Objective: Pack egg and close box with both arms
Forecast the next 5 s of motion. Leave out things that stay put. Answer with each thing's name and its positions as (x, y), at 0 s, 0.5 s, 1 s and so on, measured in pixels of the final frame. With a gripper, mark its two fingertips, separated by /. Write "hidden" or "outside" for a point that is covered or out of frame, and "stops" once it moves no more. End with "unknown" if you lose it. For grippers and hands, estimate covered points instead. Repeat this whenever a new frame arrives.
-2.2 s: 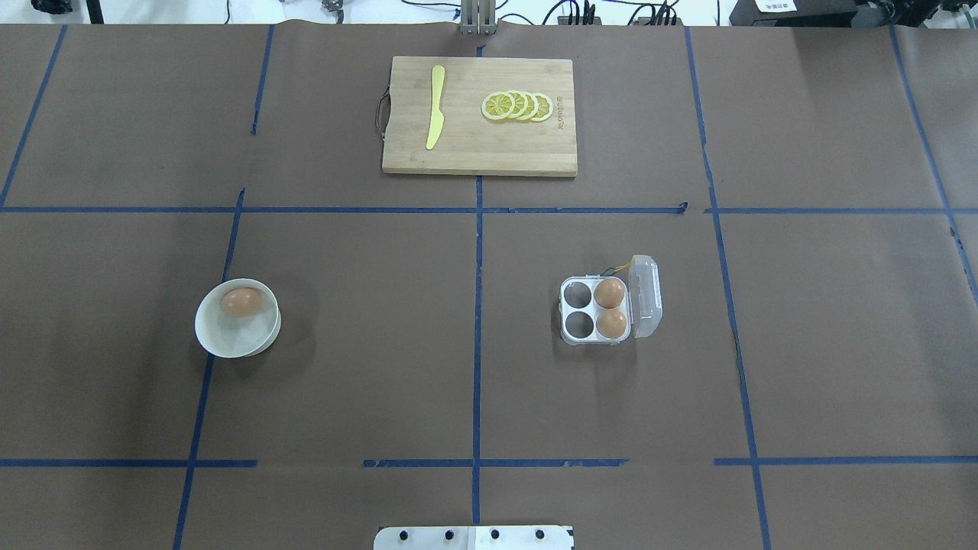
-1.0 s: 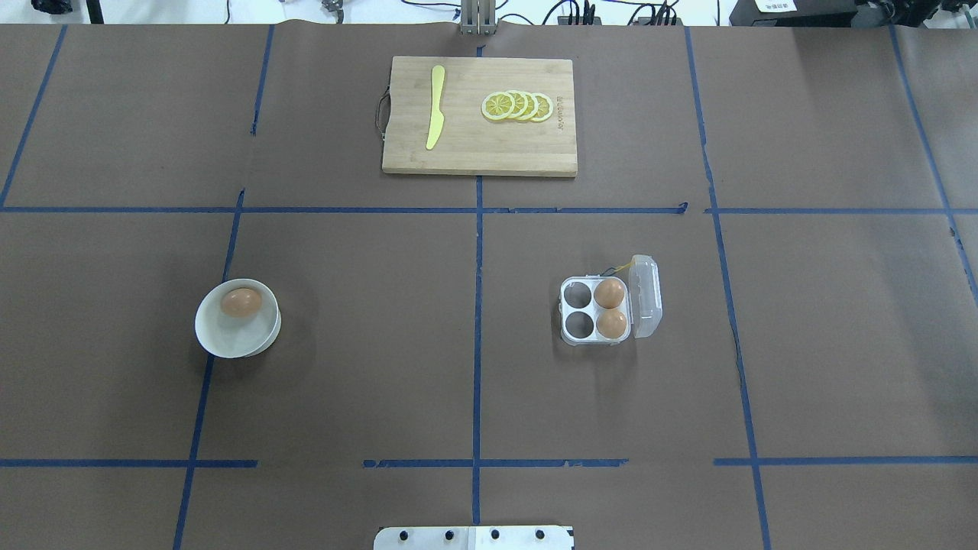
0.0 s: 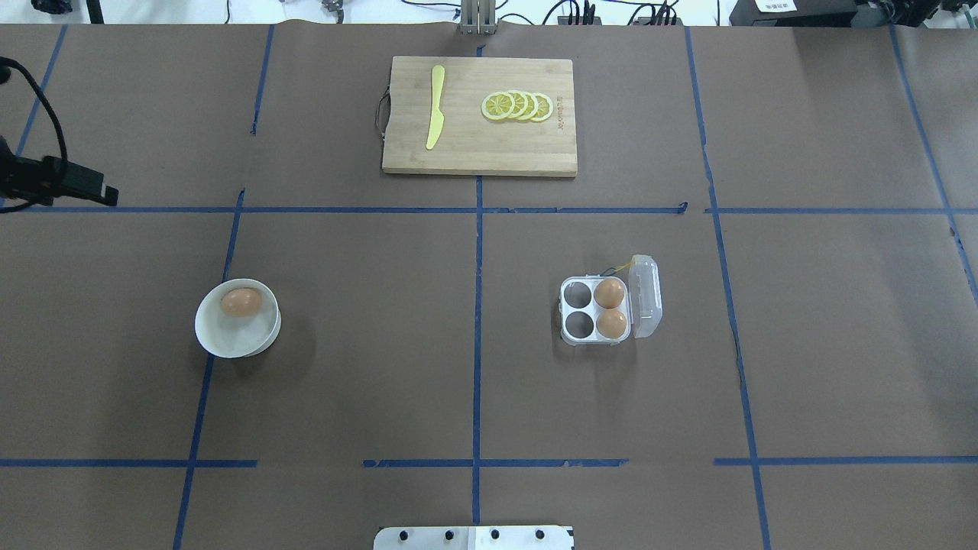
robot's left gripper: (104, 243)/(164, 239) (192, 290)/(249, 284) (214, 291)/(264, 286) (218, 301)/(267, 296) (217, 306)/(266, 302) (219, 312)/(268, 309) stops

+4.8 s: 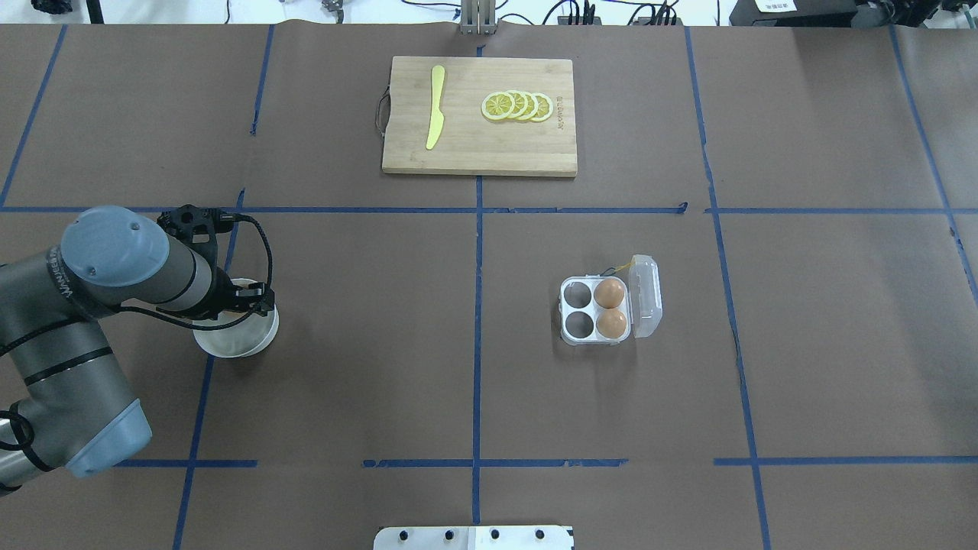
brown egg: hidden hidden hidden hidden hidden (478, 257) hidden hidden hidden (582, 303) (580, 297)
robot's left gripper: (222, 316)/(268, 313) (223, 313)/(263, 310) (222, 303)/(261, 300) (213, 292)/(253, 288) (262, 252)/(302, 245) (414, 254)/(449, 237) (548, 295)/(584, 281) (583, 316)/(619, 304) (572, 317)/(621, 301) (537, 293)/(590, 273) (464, 251)/(522, 232)

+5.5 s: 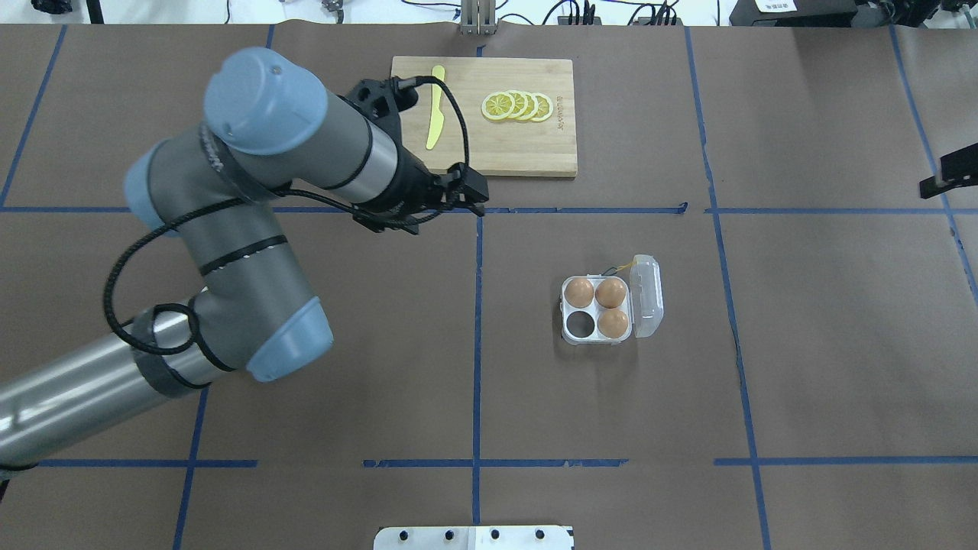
robot's left gripper: (349, 187)/(411, 174) (216, 95)/(282, 90) (108, 64)/(174, 73) (84, 71)/(149, 82) (11, 84)/(78, 99) outside outside outside outside outside outside
robot's right gripper: (848, 219)/(902, 233) (781, 293)/(790, 295) (650, 316)/(650, 316) (548, 291)/(548, 291) (509, 244)/(544, 252) (684, 137)/(748, 138) (957, 141)/outside outside outside outside outside

